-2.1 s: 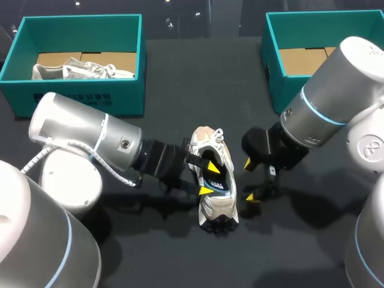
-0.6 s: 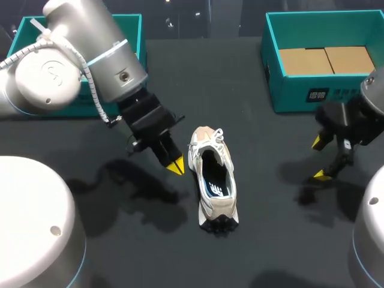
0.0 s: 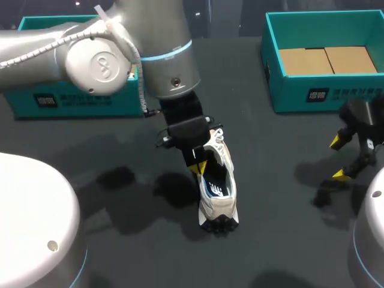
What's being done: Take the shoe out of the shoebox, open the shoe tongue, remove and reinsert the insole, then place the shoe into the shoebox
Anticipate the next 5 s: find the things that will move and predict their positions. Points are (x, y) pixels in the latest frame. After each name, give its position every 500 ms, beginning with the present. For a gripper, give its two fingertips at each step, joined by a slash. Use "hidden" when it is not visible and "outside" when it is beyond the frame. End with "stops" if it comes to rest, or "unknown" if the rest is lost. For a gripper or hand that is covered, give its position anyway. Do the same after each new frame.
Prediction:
robot's left gripper: (199, 174)/(199, 174) (210, 183)/(210, 183) (209, 191)/(209, 191) (210, 200)/(210, 200) (210, 195)/(210, 195) (211, 206)/(211, 206) (212, 202)/(212, 202) (209, 204)/(209, 204) (218, 200)/(218, 200) (221, 182)/(221, 182) (218, 182)/(215, 183)

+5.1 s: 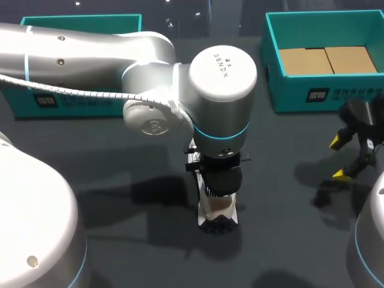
robot's left gripper: (220, 182)/(213, 183) (229, 179)/(204, 183) (230, 170)/(201, 176) (223, 156)/(199, 161) (217, 136)/(204, 139) (219, 153)/(212, 154) (222, 171)/(215, 172) (222, 176)/(215, 177) (228, 165)/(202, 178) (233, 167)/(205, 189) (224, 170)/(212, 201)

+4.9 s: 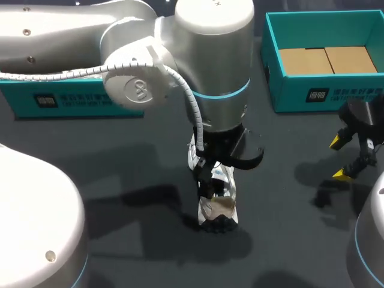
beige sneaker: (214, 179) (214, 179) (214, 179) (214, 179) (214, 178) (215, 176) (216, 157) (208, 125) (187, 106) (128, 61) (104, 52)
robot's left gripper: (226, 168)/(210, 198) (224, 177)/(222, 209) (221, 189)/(224, 220) (218, 199)/(220, 223) (220, 209)/(222, 231) (220, 219)/(221, 225) (222, 212)/(222, 219) (201, 171)/(201, 177) (180, 154)/(180, 160) (121, 100)/(120, 105) (89, 91)/(88, 95)

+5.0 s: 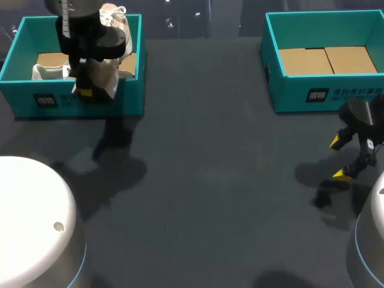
beige sneaker: (104, 52) (48, 22) (38, 9) (44, 8) (50, 7) (56, 6) (61, 5) (68, 17) (75, 29) (82, 40) (85, 45)
robot's left gripper: (89, 91)/(88, 95) (34, 53)/(32, 57) (21, 37)/(19, 40) (11, 22)/(8, 25) (8, 21)/(3, 23) (2, 14)/outside (7, 13)/(1, 13) (14, 20)/(8, 20) (27, 35)/(21, 35) (36, 45)/(31, 44) (41, 47)/(35, 46)

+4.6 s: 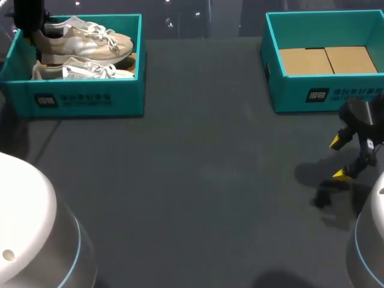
beige sneaker: (83, 42) (86, 46) (88, 50) (88, 52) stops
robot's left gripper: (37, 45)/(32, 45) (41, 48)/(36, 47) (46, 53)/(41, 52) (56, 52)/(31, 49) (57, 35)/(27, 34) (43, 31)/(12, 30) (47, 38)/(15, 37) (51, 53)/(20, 52) (49, 71)/(24, 71) (51, 82)/(26, 81) (47, 87)/(31, 86)

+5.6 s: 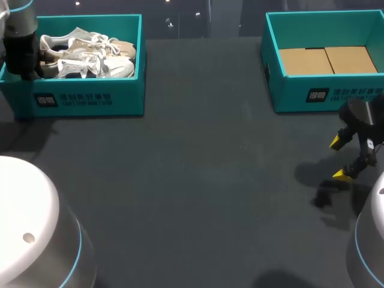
white sneaker with black logo: (82, 74) (69, 55) (62, 32) (72, 22) (86, 26) (133, 63) (168, 94) (193, 122) (218, 151) (224, 166) (229, 182)
robot's left gripper: (36, 86)/(33, 85) (24, 66)/(20, 66) (8, 40)/(3, 40) (15, 26)/(10, 25) (26, 29)/(21, 29) (70, 63)/(64, 62) (116, 101)/(111, 100) (128, 112)/(123, 110) (155, 146)/(150, 145) (170, 167)/(165, 166) (173, 176)/(168, 175)

